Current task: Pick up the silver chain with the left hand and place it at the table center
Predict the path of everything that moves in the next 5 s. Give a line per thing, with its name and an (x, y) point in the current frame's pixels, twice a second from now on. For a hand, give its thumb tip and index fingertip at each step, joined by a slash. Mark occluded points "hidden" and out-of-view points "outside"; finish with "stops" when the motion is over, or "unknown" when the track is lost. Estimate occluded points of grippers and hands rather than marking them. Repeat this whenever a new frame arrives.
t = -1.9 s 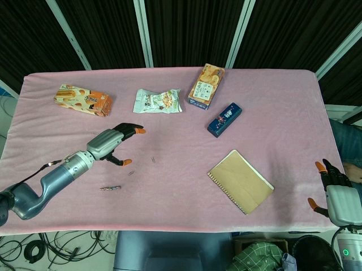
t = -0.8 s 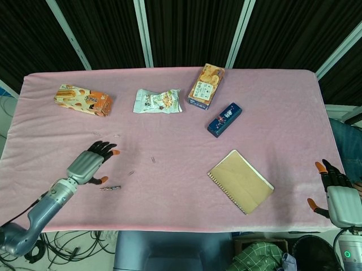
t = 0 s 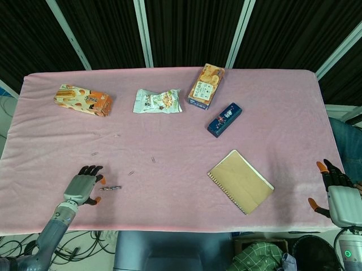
silver chain: (110, 188) (110, 188) (110, 188) (110, 188) (111, 188) (111, 188) (110, 188) (108, 186) (108, 175) (102, 165) (97, 157)
left robot hand: (100, 198)/(104, 183) (100, 190)/(101, 182) (100, 194)/(101, 187) (100, 191)/(100, 186) (101, 190)/(102, 187) (102, 190)/(102, 187) (101, 189)/(102, 186) (99, 186)/(99, 183) (100, 175)/(100, 172) (97, 165)/(97, 163) (93, 156)/(93, 153)

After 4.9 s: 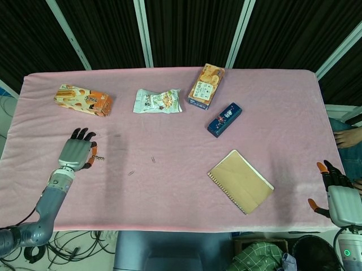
silver chain: (98, 158) (92, 152) (89, 145) (87, 137) (91, 130) (94, 131) (98, 131) (110, 132) (114, 133) (118, 134) (137, 141)
metal paper clip: hidden (94, 154) (92, 147) (91, 139) (94, 133) (97, 134) (101, 133) (114, 134) (118, 135) (121, 136) (140, 143)
metal paper clip: (97, 134) (97, 134) (97, 134) (97, 134) (97, 134) (97, 134) (101, 134) (113, 135) (117, 135) (121, 136) (140, 144)
metal paper clip: (117, 135) (117, 135) (117, 135) (117, 135) (117, 135) (117, 135) (117, 135) (117, 135) (118, 136) (121, 137) (140, 144)
left robot hand: (94, 158)/(94, 155) (89, 151)/(89, 148) (86, 144)/(86, 141) (84, 135)/(84, 133) (87, 129)/(87, 126) (90, 129)/(90, 126) (94, 129)/(94, 126) (106, 130)/(107, 127) (111, 131)/(112, 129) (115, 132)/(116, 130) (134, 140)/(135, 138)

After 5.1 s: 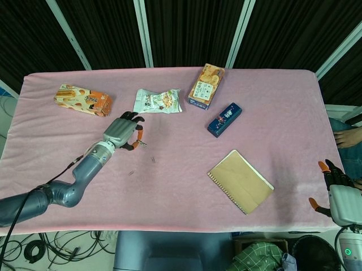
silver chain: (141, 143) (148, 152) (150, 156) (145, 154) (134, 161) (127, 169) stops
metal paper clip: (145, 145) (151, 154) (152, 159) (148, 156) (136, 163) (130, 172) (131, 172) (130, 173) (130, 171) stops
metal paper clip: (144, 146) (151, 155) (152, 159) (148, 157) (136, 163) (130, 172) (131, 172) (130, 173) (130, 171) stops
metal paper clip: (145, 146) (151, 155) (152, 159) (148, 157) (136, 163) (130, 172) stops
metal paper clip: (153, 160) (153, 160) (153, 160) (148, 157) (136, 164) (130, 172) (131, 173) (130, 173) (130, 172) stops
left robot hand: (138, 142)/(139, 139) (145, 150)/(146, 148) (148, 155)/(149, 152) (143, 153)/(144, 150) (131, 160)/(133, 158) (124, 168)/(126, 165) stops

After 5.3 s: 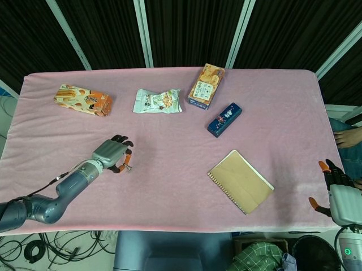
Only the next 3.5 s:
silver chain: (127, 167) (135, 165) (152, 163) (166, 168) (159, 171) (150, 172) stops
metal paper clip: (130, 168) (137, 167) (156, 165) (170, 170) (164, 174) (157, 176) stops
metal paper clip: (130, 168) (137, 167) (156, 165) (170, 170) (164, 174) (157, 176) stops
metal paper clip: (130, 169) (137, 167) (156, 165) (170, 170) (165, 174) (158, 176) stops
metal paper clip: (130, 169) (137, 167) (156, 165) (170, 171) (165, 175) (158, 177) stops
metal paper clip: (130, 169) (137, 168) (156, 166) (170, 171) (165, 175) (158, 177) stops
left robot hand: (124, 165)/(126, 163) (131, 164)/(133, 162) (149, 163)/(150, 160) (163, 168)/(164, 165) (154, 169)/(155, 166) (141, 168)/(145, 163) (130, 167)/(142, 146) (91, 171)/(102, 141)

